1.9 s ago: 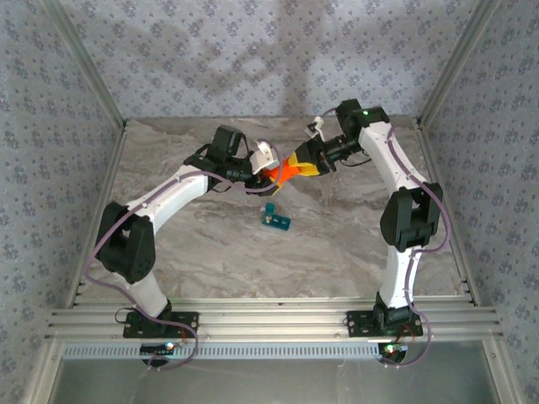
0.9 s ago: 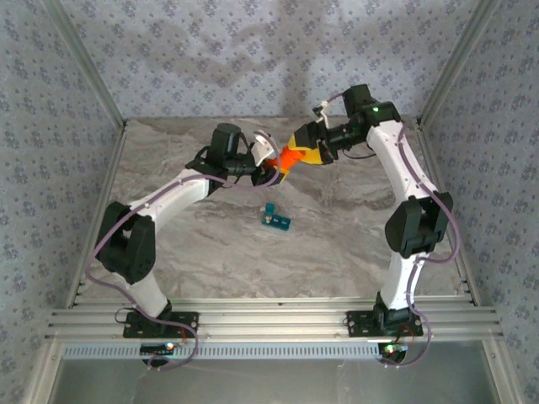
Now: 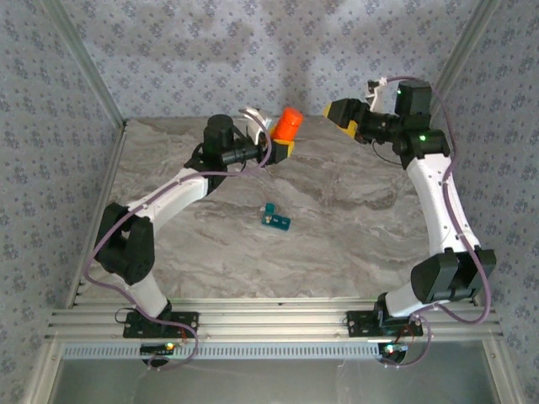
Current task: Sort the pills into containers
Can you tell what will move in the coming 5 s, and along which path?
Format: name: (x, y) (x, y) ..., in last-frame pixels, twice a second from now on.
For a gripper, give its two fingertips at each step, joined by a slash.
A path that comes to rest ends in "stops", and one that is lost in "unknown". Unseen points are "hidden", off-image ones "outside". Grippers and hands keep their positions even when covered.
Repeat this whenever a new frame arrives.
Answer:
orange pill bottle: (286, 129) (289, 122) (290, 125) (291, 126) (292, 128) (292, 129) (292, 128) (292, 126) (292, 127) (295, 132) (298, 136)
robot's left gripper: (285, 134)/(293, 143) (290, 130)/(296, 138) (291, 132)/(297, 140) (291, 132)/(296, 140) (291, 131)/(297, 140) (294, 134)/(299, 143) (294, 133)/(299, 142) (294, 130)/(299, 139) (295, 129)/(299, 139) (300, 133)/(304, 145) (301, 138)/(306, 148)
robot's right gripper: (324, 113)/(337, 124) (314, 101)/(330, 110) (291, 102)/(307, 108) (287, 103)/(300, 107) (289, 107)/(297, 110) (291, 111)/(301, 111) (291, 110)/(300, 111) (290, 108)/(299, 110) (288, 108)/(297, 109) (291, 117)/(302, 115) (294, 121)/(305, 119)

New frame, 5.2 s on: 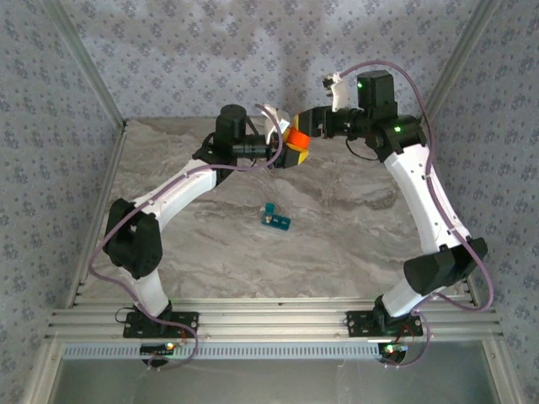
orange pill bottle: (299, 137) (297, 138) (296, 138) (294, 130) (289, 118) (289, 115) (290, 113) (291, 110) (292, 111) (293, 113) (295, 115)
robot's left gripper: (302, 139)/(306, 150) (299, 142)/(304, 152) (297, 142)/(303, 152) (297, 139)/(303, 149) (291, 124)/(298, 135) (294, 120)/(299, 131) (294, 116)/(298, 126) (296, 118)/(300, 129) (299, 118)/(302, 129) stops
robot's right gripper: (296, 123)/(306, 121) (293, 124)/(303, 124) (293, 122)/(305, 125) (291, 119)/(306, 123) (294, 125)/(314, 134) (313, 102)/(331, 108) (299, 96)/(316, 98) (293, 94)/(308, 93) (286, 92)/(298, 91) (287, 95)/(296, 94) (288, 97)/(296, 96)

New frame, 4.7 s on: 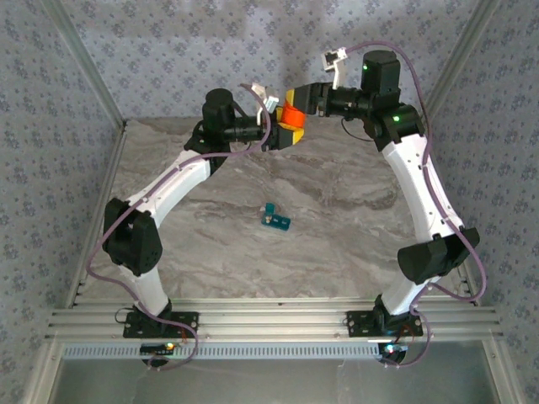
orange pill bottle: (293, 114) (296, 116) (297, 121) (298, 124) (298, 125) (299, 123) (297, 116) (296, 112) (296, 112) (296, 113) (297, 116)
robot's left gripper: (300, 120)/(303, 131) (302, 124)/(304, 134) (303, 130)/(305, 140) (302, 132)/(304, 142) (302, 136)/(304, 145) (302, 134)/(305, 143) (301, 125)/(304, 134) stops
robot's right gripper: (287, 96)/(296, 95) (291, 101)/(300, 98) (292, 108)/(301, 105) (294, 108)/(302, 106) (293, 110)/(301, 110) (294, 108)/(303, 110) (298, 104)/(316, 109) (310, 94)/(327, 96) (293, 93)/(310, 94) (289, 99)/(299, 99) (297, 92)/(305, 92)

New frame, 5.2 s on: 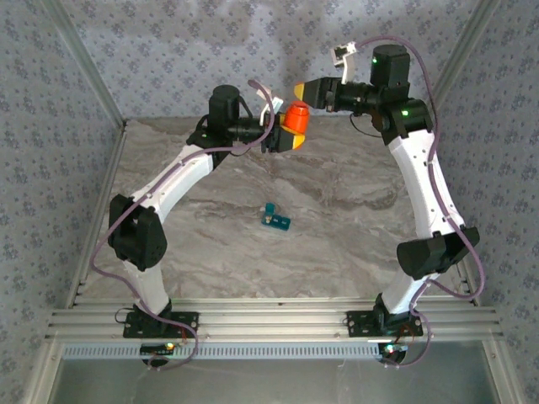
orange pill bottle: (297, 118) (297, 119) (298, 122) (299, 124) (299, 125) (299, 128) (300, 129) (300, 125) (299, 121) stops
robot's right gripper: (298, 90)/(305, 90) (296, 98)/(303, 98) (295, 105)/(302, 104) (298, 112)/(305, 111) (296, 110)/(303, 109) (295, 113)/(304, 113) (296, 113)/(305, 114) (294, 110)/(309, 113) (312, 107)/(331, 112) (315, 96)/(329, 100) (300, 98)/(311, 100)

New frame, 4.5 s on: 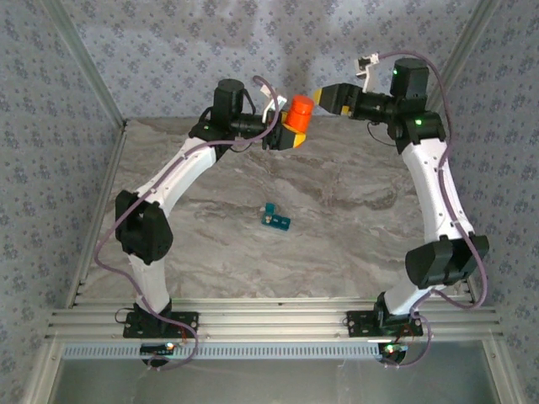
robot's left gripper: (302, 128)/(304, 137) (304, 130)/(305, 139) (304, 131)/(306, 139) (304, 130)/(308, 138) (303, 131)/(309, 139) (305, 128)/(310, 137) (304, 125)/(307, 134) (308, 126)/(309, 135) (309, 129)/(309, 137) (308, 130)/(311, 138) (305, 136)/(310, 146)
robot's right gripper: (315, 96)/(328, 100) (300, 98)/(311, 100) (299, 104)/(304, 105) (299, 105)/(308, 106) (299, 106)/(307, 108) (299, 103)/(311, 107) (315, 97)/(329, 100) (307, 92)/(316, 93) (302, 98)/(306, 99) (302, 101)/(308, 102) (300, 109)/(309, 112)

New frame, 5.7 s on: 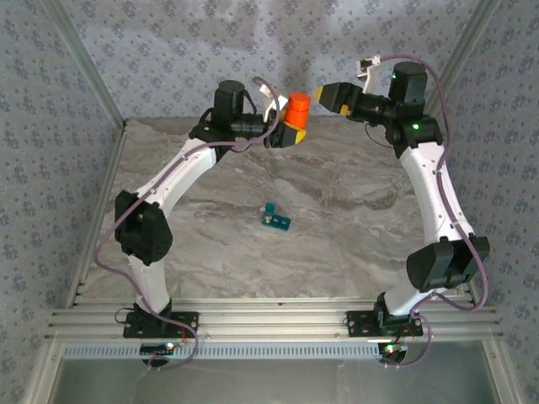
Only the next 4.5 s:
orange pill bottle: (297, 113) (299, 110) (301, 112) (302, 117) (304, 122) (305, 125) (304, 118) (303, 113) (304, 117) (304, 118)
robot's left gripper: (300, 123)/(305, 133) (305, 121)/(306, 131) (305, 125)/(306, 134) (305, 127)/(306, 135) (307, 133)/(311, 141) (308, 135)/(313, 143) (304, 127)/(309, 135) (307, 127)/(310, 135) stops
robot's right gripper: (316, 94)/(328, 100) (307, 88)/(317, 90) (298, 92)/(306, 93) (297, 98)/(302, 98) (302, 107)/(310, 107) (304, 108)/(314, 110) (317, 97)/(330, 101) (312, 94)/(323, 97) (301, 99)/(308, 100) (298, 100)/(308, 102)

